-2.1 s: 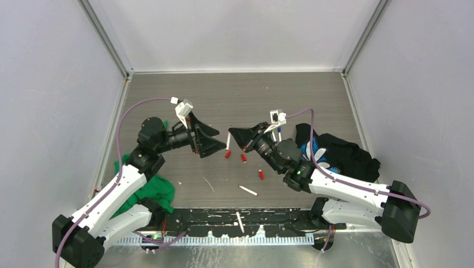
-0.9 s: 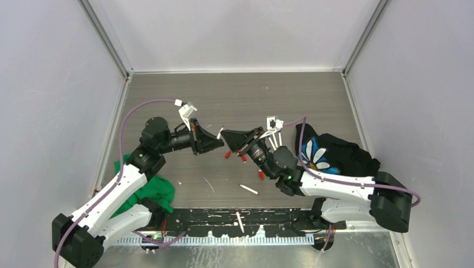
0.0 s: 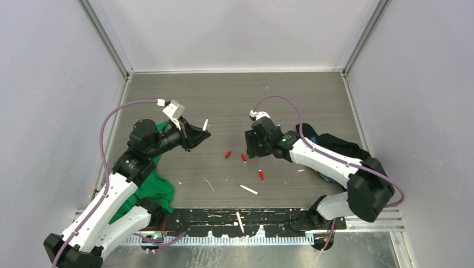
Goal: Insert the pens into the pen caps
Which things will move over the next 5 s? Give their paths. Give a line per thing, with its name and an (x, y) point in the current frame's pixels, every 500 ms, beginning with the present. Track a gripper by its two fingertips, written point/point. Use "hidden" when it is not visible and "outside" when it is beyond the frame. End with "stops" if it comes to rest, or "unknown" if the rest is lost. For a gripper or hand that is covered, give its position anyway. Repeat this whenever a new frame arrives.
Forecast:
robot's right gripper: (248, 152)/(261, 149) (241, 159)/(250, 154) (240, 160)/(249, 154) (245, 158)/(255, 153) (251, 160)/(262, 155) (253, 162)/(265, 157) (258, 154)/(270, 150) (258, 154)/(270, 150) (258, 154)/(269, 150) (252, 147)/(263, 144) (246, 149)/(254, 145)

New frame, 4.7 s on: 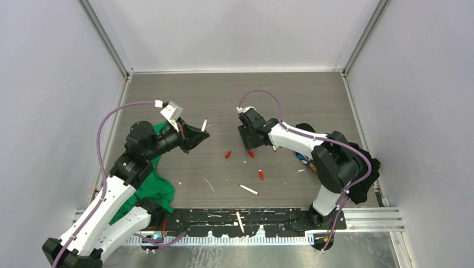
white pen with red tip: (204, 127) (204, 127) (204, 127) (206, 129) (209, 134) stops
red pen cap: (251, 153) (251, 153) (251, 153) (244, 138) (227, 121) (219, 121) (216, 122) stops
robot's left gripper: (207, 132)/(208, 133) (207, 132)/(208, 133) (207, 132)/(208, 133) (208, 133)/(208, 133) (214, 138)/(215, 139) stops
robot's right gripper: (248, 146)/(257, 142) (246, 151)/(253, 148) (249, 152)/(253, 150) (246, 142)/(247, 141) (228, 115)/(229, 114) (220, 114)/(221, 113) (217, 116)/(218, 115) (216, 116)/(217, 115) stops

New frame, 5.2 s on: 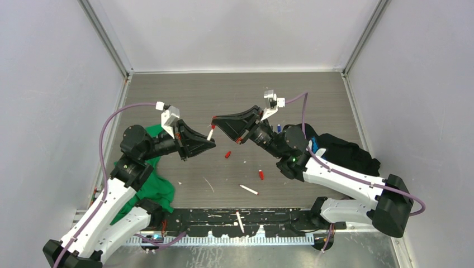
white pen with red tip: (210, 135) (210, 135) (210, 135) (210, 135) (211, 140) (211, 146) (211, 153) (212, 160) (238, 150) (261, 142) (266, 148)
red pen cap: (213, 125) (213, 125) (213, 125) (213, 126) (215, 132) (216, 138) (216, 146) (216, 153) hidden hidden (264, 142)
robot's left gripper: (215, 141)/(215, 142) (214, 141)/(215, 142) (214, 140)/(215, 142) (214, 140)/(215, 142) (215, 144)/(215, 145) (215, 150)/(215, 152) (217, 160)/(217, 161) (216, 167)/(216, 168) (217, 141)/(220, 157) (183, 119)/(202, 126) (178, 123)/(198, 127)
robot's right gripper: (214, 118)/(215, 117) (214, 118)/(215, 116) (214, 117)/(215, 116) (214, 119)/(215, 117) (215, 126)/(216, 125) (217, 135)/(218, 134) (219, 147)/(219, 146) (215, 154)/(216, 153) (228, 152)/(230, 151) (260, 136)/(262, 135) (262, 140)/(264, 139)

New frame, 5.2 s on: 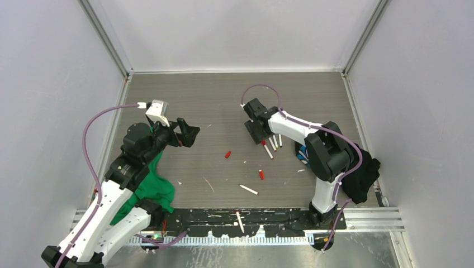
white pen with red tip: (240, 221) hidden hidden hidden hidden hidden hidden hidden (243, 208) (240, 207) (237, 203)
robot's left gripper: (178, 123)/(198, 127) (178, 123)/(198, 127) (178, 123)/(198, 127) (178, 123)/(198, 127) (178, 123)/(198, 127) (179, 123)/(199, 128) (205, 134)/(219, 150) (229, 175)/(229, 199) (232, 189)/(229, 210) (232, 200)/(231, 208) (231, 202)/(230, 205)
robot's right gripper: (260, 141)/(272, 134) (242, 161)/(253, 155) (236, 221)/(245, 215) (240, 227)/(248, 223) (240, 224)/(244, 222) (241, 224)/(242, 223) (247, 197)/(248, 197) (244, 199)/(245, 199) (243, 207)/(244, 207) (240, 207)/(240, 207) (237, 206)/(237, 206)

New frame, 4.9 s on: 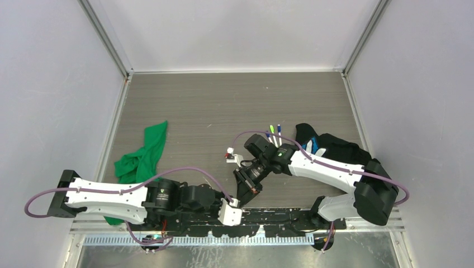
white pen with red tip: (237, 204) (237, 203) (233, 189) (229, 174) (225, 159) (223, 158) (221, 157) (212, 141) (206, 134) stops
robot's left gripper: (232, 200)/(231, 205) (230, 200)/(230, 201) (222, 155)/(222, 156) (227, 159)/(227, 160) (227, 159)/(227, 160) (225, 156)/(228, 163) (227, 160)/(228, 161) (215, 147)/(216, 148) (207, 141)/(208, 142) stops
robot's right gripper: (237, 206)/(238, 206) (236, 187)/(240, 187) (244, 146)/(252, 141) (230, 148)/(239, 144) (229, 147)/(231, 146) (226, 148)/(227, 147) (224, 147)/(224, 147) (233, 147)/(245, 143) (254, 174)/(264, 172) (258, 173)/(266, 171) (259, 171)/(265, 169)

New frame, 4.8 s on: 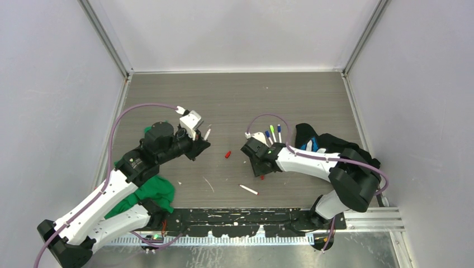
white pen with red tip: (207, 135) (207, 136) (208, 140) (210, 147) (214, 151) (220, 152) stops
red pen cap: (261, 175) (261, 175) (257, 167) (247, 150) (240, 140) (234, 135) (230, 135) (228, 138) stops
robot's left gripper: (208, 142)/(209, 143) (209, 142)/(210, 143) (208, 142)/(210, 143) (208, 143)/(209, 144) (228, 160)/(228, 161) stops
robot's right gripper: (258, 172)/(265, 170) (259, 171)/(264, 169) (260, 171)/(263, 170) (258, 165)/(261, 165) (236, 121)/(237, 120) (235, 121)/(235, 120) (231, 129)/(231, 127) stops

